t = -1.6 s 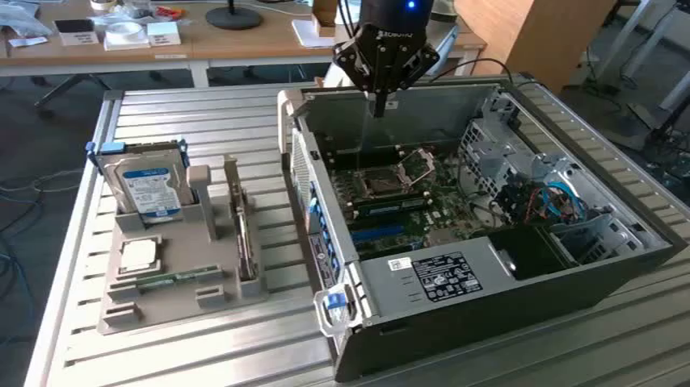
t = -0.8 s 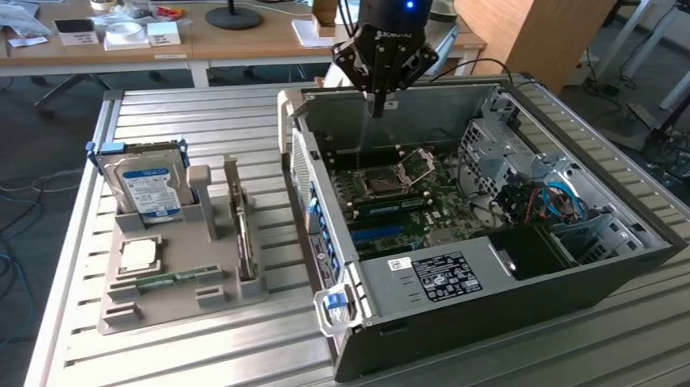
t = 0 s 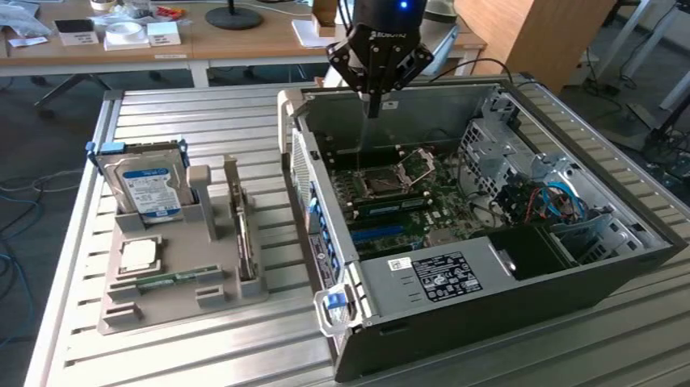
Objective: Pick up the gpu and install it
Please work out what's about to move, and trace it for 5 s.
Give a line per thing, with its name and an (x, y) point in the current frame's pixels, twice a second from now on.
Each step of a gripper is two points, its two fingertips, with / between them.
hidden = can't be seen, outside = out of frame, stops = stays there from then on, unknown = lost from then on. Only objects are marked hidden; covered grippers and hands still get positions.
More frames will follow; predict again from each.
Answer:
gripper: (369, 113)/(369, 113) (366, 113)/(366, 113) (365, 114)/(364, 114) (364, 114)/(364, 114) (363, 114)/(362, 114) (361, 114)/(360, 114) (358, 115)/(358, 115) (356, 115)/(356, 115) (355, 115)/(354, 115) (352, 116)/(351, 116) (348, 116)/(348, 116)

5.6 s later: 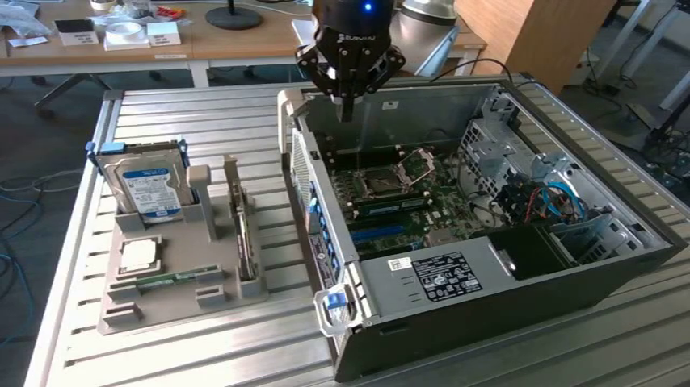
gripper: (343, 117)/(343, 117) (338, 118)/(338, 118) (333, 118)/(333, 118) (330, 118)/(330, 118) (325, 119)/(325, 119) (319, 120)/(319, 120) (314, 120)/(314, 120) (308, 121)/(308, 121) (303, 121)/(303, 121) stops

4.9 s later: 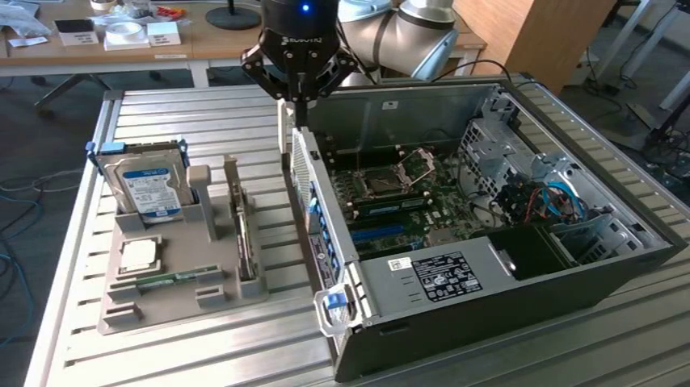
gripper: (300, 122)/(299, 122) (294, 122)/(294, 122) (283, 123)/(283, 123) (273, 124)/(272, 124) (262, 125)/(261, 125) (251, 126)/(251, 126) (240, 127)/(240, 127) (230, 128)/(229, 128) (218, 129)/(217, 129) (209, 130)/(208, 130) (200, 131)/(199, 131)

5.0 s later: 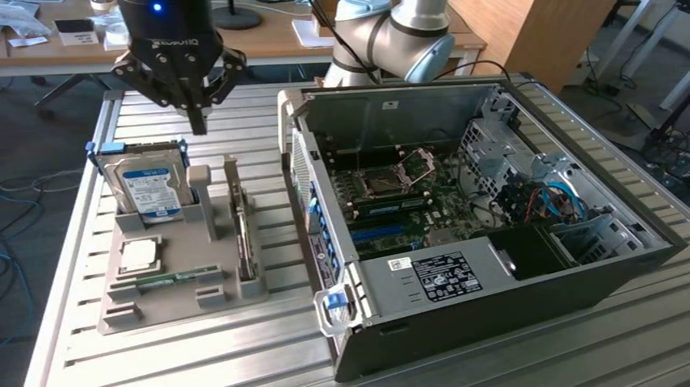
gripper: (200, 131)/(199, 131) (191, 132)/(190, 132) (182, 133)/(181, 133) (185, 133)/(184, 133) (196, 132)/(196, 132) (210, 130)/(209, 131) (216, 132)/(215, 132) (217, 137)/(217, 137) (218, 145)/(217, 145) (219, 153)/(218, 153) (219, 159)/(219, 159)

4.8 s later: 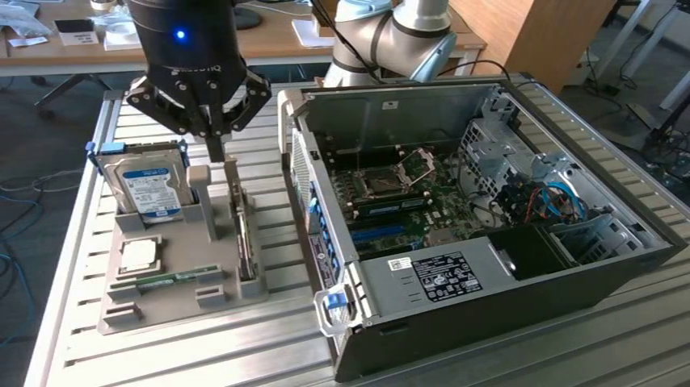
gripper: (219, 157)/(219, 157) (219, 159)/(219, 160) (220, 161)/(219, 161) (220, 161)/(219, 162) (220, 161)/(219, 162) (222, 161)/(217, 162) (230, 161)/(208, 162) stops

